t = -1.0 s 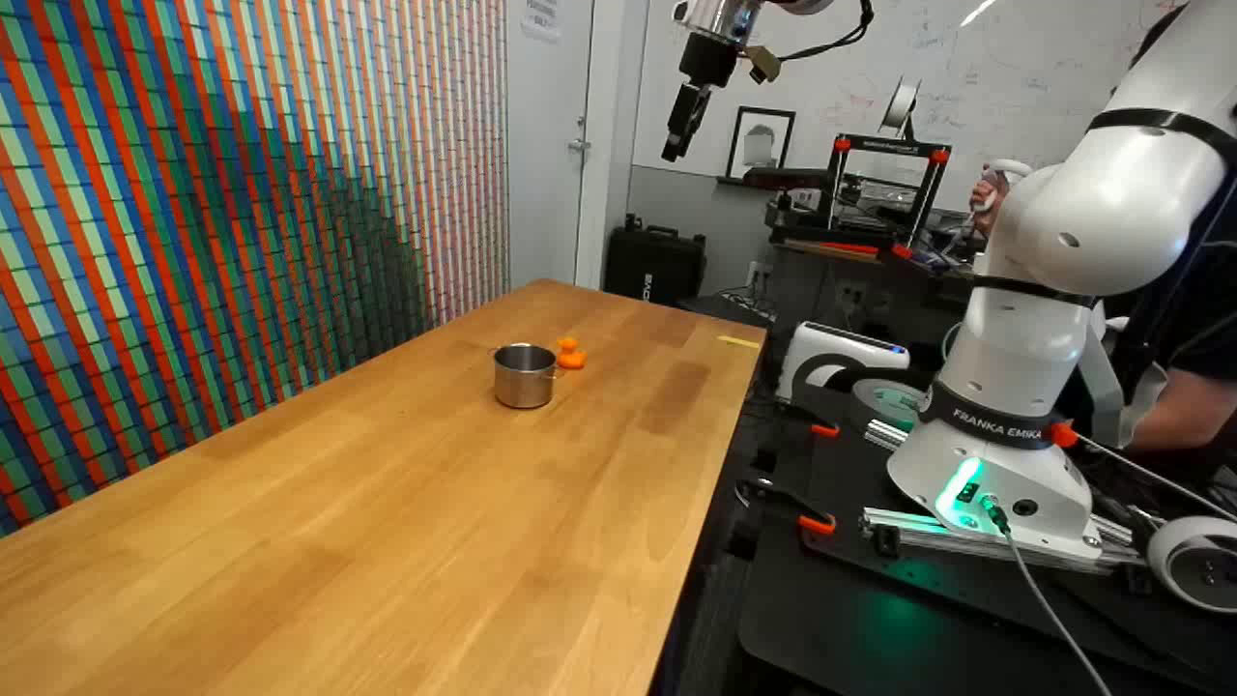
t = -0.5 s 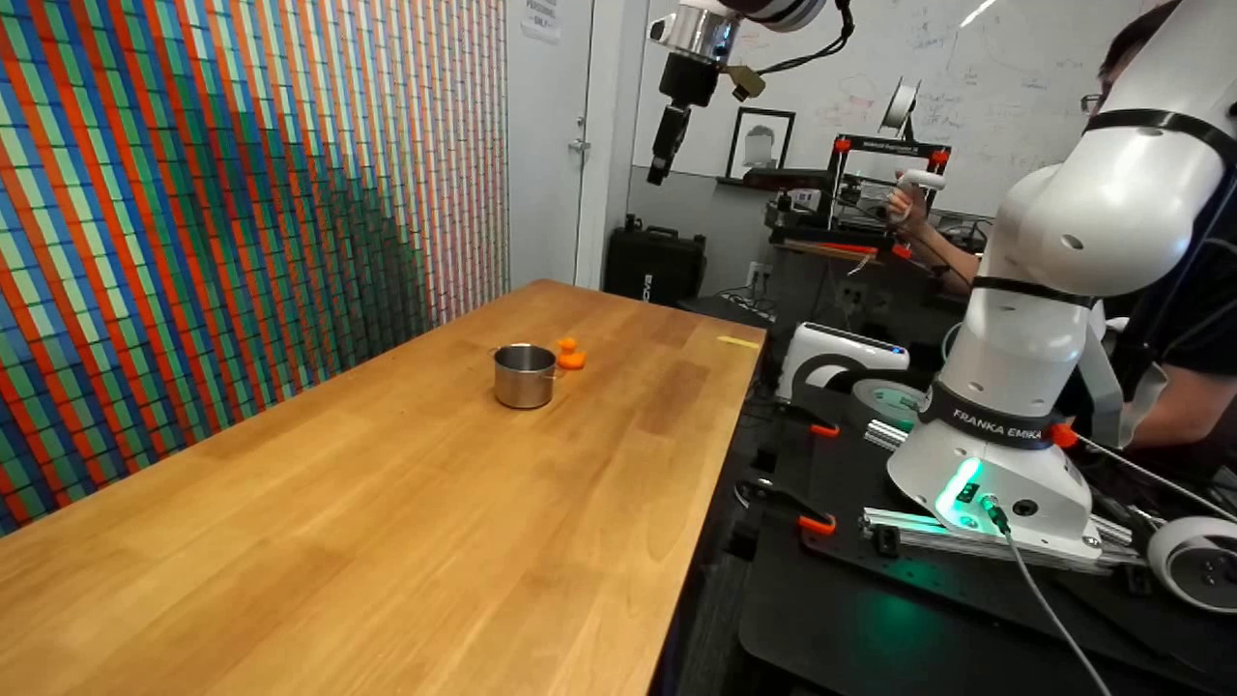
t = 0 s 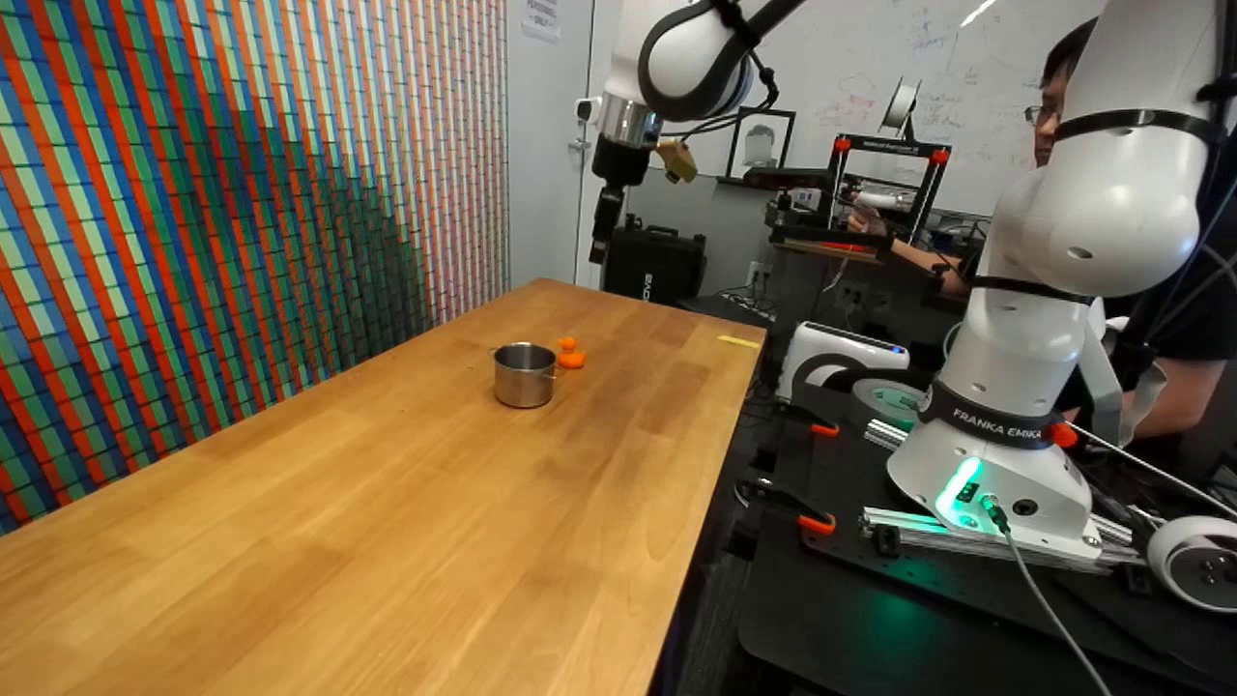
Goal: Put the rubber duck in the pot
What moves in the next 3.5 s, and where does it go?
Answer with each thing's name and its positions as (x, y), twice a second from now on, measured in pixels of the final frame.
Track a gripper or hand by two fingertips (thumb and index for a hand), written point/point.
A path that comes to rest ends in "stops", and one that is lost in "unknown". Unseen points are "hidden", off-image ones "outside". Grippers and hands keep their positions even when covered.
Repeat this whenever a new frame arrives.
black robot gripper: (593, 261)/(599, 261) (592, 310)/(597, 306) (579, 329)/(588, 325) (565, 347)/(577, 341) (551, 360)/(567, 354) (538, 350)/(556, 343) (525, 340)/(544, 332) (514, 333)/(535, 323)
human hand: (870, 209)/(850, 211) (850, 245)/(829, 245) (849, 248)/(829, 249) (850, 249)/(830, 250) (851, 247)/(831, 249) (853, 233)/(834, 235) (856, 218)/(837, 220) (858, 207)/(839, 209)

